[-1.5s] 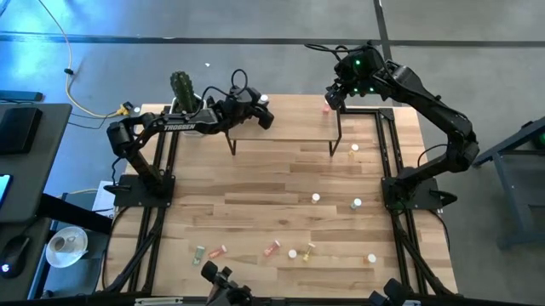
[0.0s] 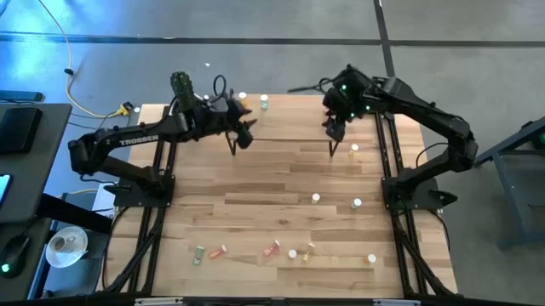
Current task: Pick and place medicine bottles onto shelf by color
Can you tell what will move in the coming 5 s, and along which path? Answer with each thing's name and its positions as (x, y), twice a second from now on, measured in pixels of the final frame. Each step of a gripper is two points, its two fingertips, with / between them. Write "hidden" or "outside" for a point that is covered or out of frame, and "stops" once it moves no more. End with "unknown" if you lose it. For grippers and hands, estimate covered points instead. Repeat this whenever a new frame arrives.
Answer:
yellow bottle with white cap: (315, 199) (315, 199) (315, 199) (315, 199) (315, 199) (315, 199) (315, 199) (309, 195) (299, 143) (298, 117) (298, 100)
robot's left gripper: (252, 113)/(257, 121) (252, 135)/(255, 142) (254, 139)/(257, 147) stops
robot's right gripper: (322, 126)/(326, 117) (318, 159)/(319, 149) (316, 191)/(316, 181) (316, 197)/(316, 187) (315, 199)/(315, 189) (313, 201)/(313, 192) (313, 201)/(313, 193) (307, 196)/(307, 190) (295, 144)/(297, 138) (299, 100)/(302, 95) (291, 106)/(293, 101)

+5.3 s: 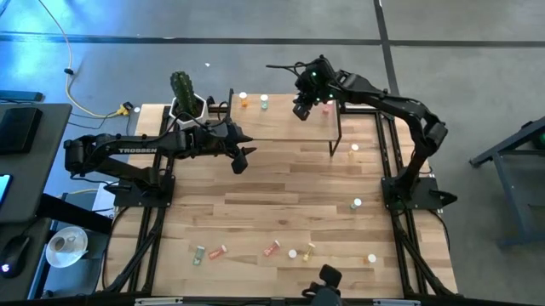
robot's left gripper: (253, 140)/(256, 148) (252, 141)/(255, 149) (252, 141)/(255, 149) (252, 141)/(255, 149) (252, 141)/(255, 149) (252, 141)/(255, 149) (250, 144)/(252, 152) (241, 164)/(244, 172) (222, 195)/(225, 203) (205, 224)/(210, 230) (196, 241)/(203, 246)
robot's right gripper: (293, 102)/(296, 98) (291, 103)/(294, 99) (291, 105)/(294, 101) (291, 105)/(294, 100) (291, 105)/(294, 101) (292, 107)/(295, 101) (291, 102)/(295, 95) (292, 99)/(296, 91) (286, 107)/(290, 99) stops

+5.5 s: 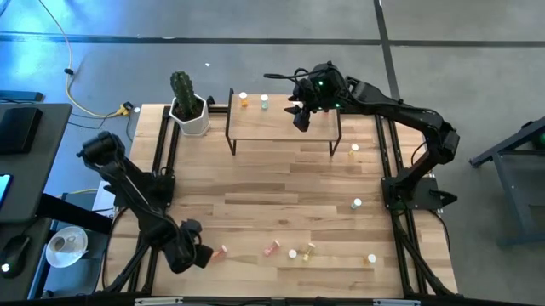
green bottle with white cap: hidden hidden hidden hidden (213, 202) (228, 171) (244, 161) (252, 158) (254, 154) (254, 152) (255, 147)
robot's left gripper: (193, 254)/(200, 257) (194, 257)/(202, 260) (189, 254)/(196, 257) (199, 246)/(203, 248) (216, 199)/(219, 202) (227, 170)/(230, 174) (245, 159)/(247, 164) (254, 157)/(255, 163) (255, 153)/(256, 158) stops
robot's right gripper: (285, 110)/(288, 101) (284, 109)/(288, 100) (284, 109)/(287, 100) (284, 109)/(287, 100) (281, 118)/(282, 109) (272, 129)/(272, 118) (272, 151)/(267, 140) (259, 160)/(254, 149) (255, 158)/(251, 147) stops

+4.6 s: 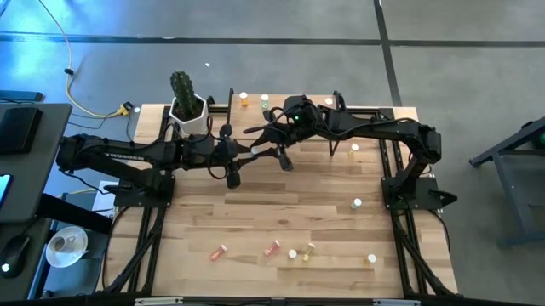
green bottle with white cap: (255, 152) (256, 146) (260, 122) (268, 95) (269, 98) (266, 102) (264, 109) stops
robot's left gripper: (256, 152)/(257, 158) (255, 149)/(257, 158) (247, 133)/(251, 144) (240, 127)/(244, 138) stops
robot's right gripper: (254, 156)/(252, 149) (253, 153)/(252, 146) (255, 125)/(255, 118) (266, 94)/(266, 88) (266, 100)/(268, 95) (262, 103)/(264, 98) (261, 112)/(263, 107) stops

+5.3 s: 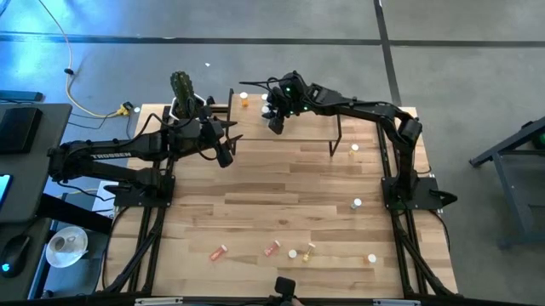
robot's right gripper: (263, 116)/(265, 110) (263, 118)/(265, 112) (262, 118)/(264, 111) (263, 116)/(266, 108) (273, 124)/(276, 115) (289, 175)/(289, 165) (309, 185)/(311, 175) (332, 152)/(338, 143) (360, 116)/(371, 113) (364, 123)/(374, 123) (358, 138)/(367, 140)

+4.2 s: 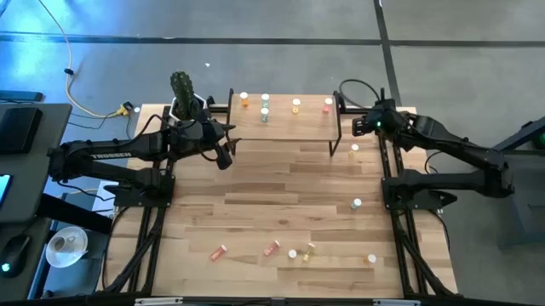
robot's right gripper: (362, 117)/(373, 115) (362, 133)/(371, 134) (357, 142)/(365, 145) (350, 143)/(359, 146) (351, 147)/(359, 149) (353, 146)/(358, 147) (361, 118)/(367, 118) (347, 88)/(352, 87) (319, 94)/(324, 92) (301, 107)/(306, 104) (294, 115)/(298, 113)

